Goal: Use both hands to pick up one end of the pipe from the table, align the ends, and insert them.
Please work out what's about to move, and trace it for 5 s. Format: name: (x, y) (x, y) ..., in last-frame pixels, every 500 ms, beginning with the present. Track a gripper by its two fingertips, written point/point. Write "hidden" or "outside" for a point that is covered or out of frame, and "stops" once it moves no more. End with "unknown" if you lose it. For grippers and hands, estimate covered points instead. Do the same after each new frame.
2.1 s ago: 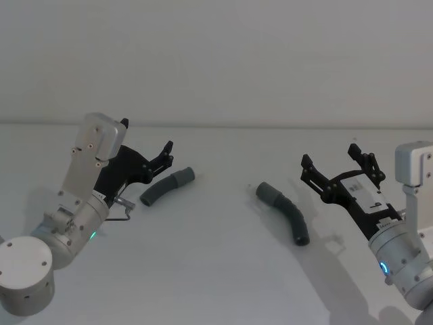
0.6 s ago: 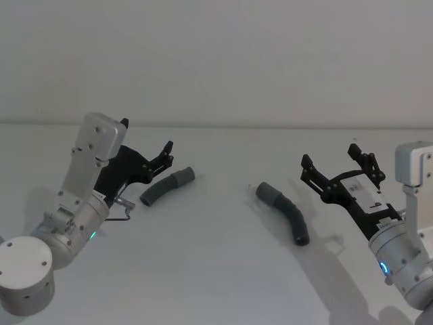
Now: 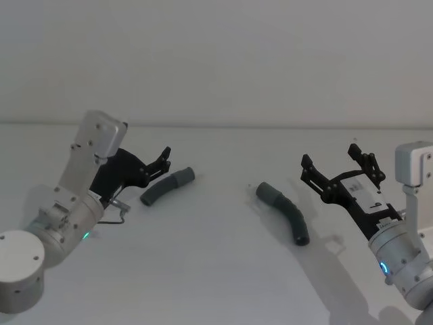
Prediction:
robot's left gripper: (126, 124)/(167, 149) (133, 138)/(168, 168) (144, 143)/(172, 176) (154, 145)/(179, 177) (162, 150)/(186, 180) (167, 153)/(191, 182) (169, 160)/(193, 188) (170, 163)/(193, 190) (171, 166)/(192, 188) (172, 167)/(190, 187) (172, 169)/(189, 186)

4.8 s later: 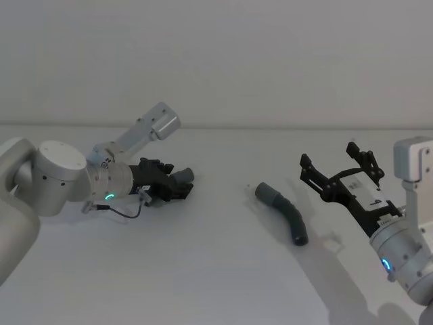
robot's right gripper: (304, 158)/(349, 145) (298, 165)/(339, 151) (294, 183)/(330, 166) (292, 198)/(322, 174) (290, 200)/(318, 175) (283, 204)/(310, 179) (277, 211)/(303, 185) (274, 215)/(300, 191) (273, 218)/(300, 195) (272, 220)/(299, 198) (268, 224)/(296, 202)

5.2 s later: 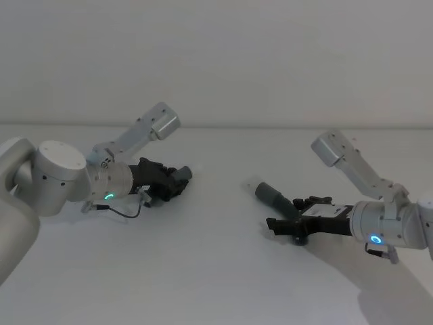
gray hose with white connector: (170, 183) (170, 183) (170, 183) (170, 183) (177, 175) (182, 159) (182, 157) (183, 164) (185, 170) (188, 176) (191, 180)
gray corrugated hose: (285, 210) (279, 213) (281, 215) (280, 215) (282, 193) (289, 186) (306, 190) (313, 189) (306, 191) (296, 194) (287, 196)
robot's left gripper: (175, 173)/(185, 182) (175, 173)/(185, 182) (175, 173)/(185, 182) (176, 173)/(185, 182) (184, 162)/(192, 173) (192, 144)/(201, 157) (194, 143)/(201, 157) (197, 153)/(200, 168) (203, 162)/(206, 177) (205, 169)/(206, 185) (207, 172)/(208, 188)
robot's right gripper: (269, 223)/(294, 204) (275, 218)/(287, 209) (277, 217)/(285, 211) (277, 216)/(285, 210) (279, 196)/(287, 189) (285, 186)/(292, 178) (303, 194)/(309, 184) (312, 192)/(317, 181) (302, 197)/(306, 185) (289, 200)/(293, 188) (284, 200)/(288, 188)

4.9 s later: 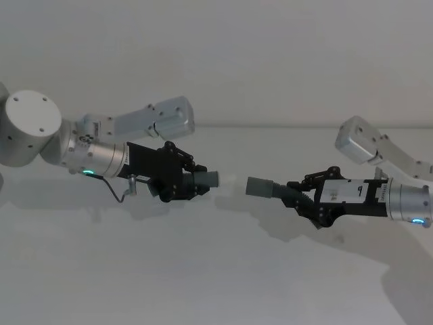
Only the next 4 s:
gray corrugated hose: (288, 196) (285, 196) (284, 195) (283, 193) (282, 190) (279, 187) (278, 187) stops
robot's left gripper: (206, 172)/(208, 188) (209, 174)/(210, 190) (213, 174)/(214, 190) (214, 174)/(215, 190) (213, 172)/(214, 188) (210, 169)/(211, 184) (211, 168)/(212, 184) (214, 170)/(215, 186) (215, 172)/(215, 188)
robot's right gripper: (285, 200)/(289, 188) (282, 200)/(286, 188) (280, 199)/(284, 187) (278, 195)/(282, 184) (275, 192)/(280, 181) (273, 190)/(278, 179) (272, 190)/(276, 179) stops

